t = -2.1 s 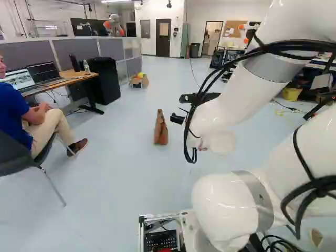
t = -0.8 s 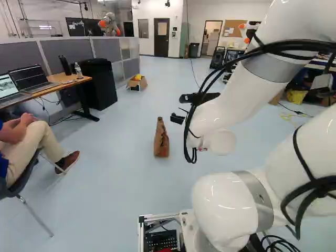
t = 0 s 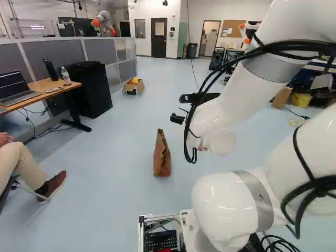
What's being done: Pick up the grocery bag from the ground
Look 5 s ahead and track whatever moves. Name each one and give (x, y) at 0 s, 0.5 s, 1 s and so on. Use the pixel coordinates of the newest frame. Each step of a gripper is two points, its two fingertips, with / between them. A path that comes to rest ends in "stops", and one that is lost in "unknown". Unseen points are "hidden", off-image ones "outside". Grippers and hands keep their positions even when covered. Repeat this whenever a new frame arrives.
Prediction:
brown paper grocery bag: (162, 155) (165, 168) (166, 172) stops
robot's right gripper: (173, 115)/(196, 114) (173, 115)/(196, 114) (173, 115)/(196, 114) (173, 114)/(195, 113) (168, 114)/(189, 112) (163, 120)/(182, 119) (160, 134)/(177, 131) (160, 145)/(177, 142) (160, 152)/(176, 149) (160, 158)/(176, 155) (160, 164)/(175, 161)

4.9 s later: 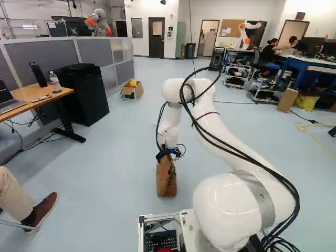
brown paper grocery bag: (166, 172) (166, 172) (166, 172) (166, 174) (166, 173) (166, 169) (167, 162) (167, 156) (168, 148) (168, 141) (168, 133)
robot's right gripper: (160, 163)/(175, 160) (160, 168)/(175, 165) (162, 169)/(172, 167) (167, 169)/(167, 169) (167, 166)/(167, 166) (167, 161)/(168, 161) (167, 155)/(168, 155) (168, 149)/(169, 148) (168, 142)/(169, 142) (169, 134)/(169, 134) (169, 126)/(170, 126)

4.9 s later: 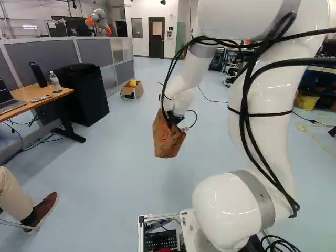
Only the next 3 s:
brown paper grocery bag: (168, 134) (168, 131) (169, 127) (171, 121) (175, 115) (177, 111) (179, 109)
robot's right gripper: (169, 128)/(170, 128) (169, 126)/(170, 125) (170, 124)/(171, 124) (172, 121)/(173, 121) (176, 118)/(177, 118) (180, 115)/(181, 115) (182, 114)/(183, 114)

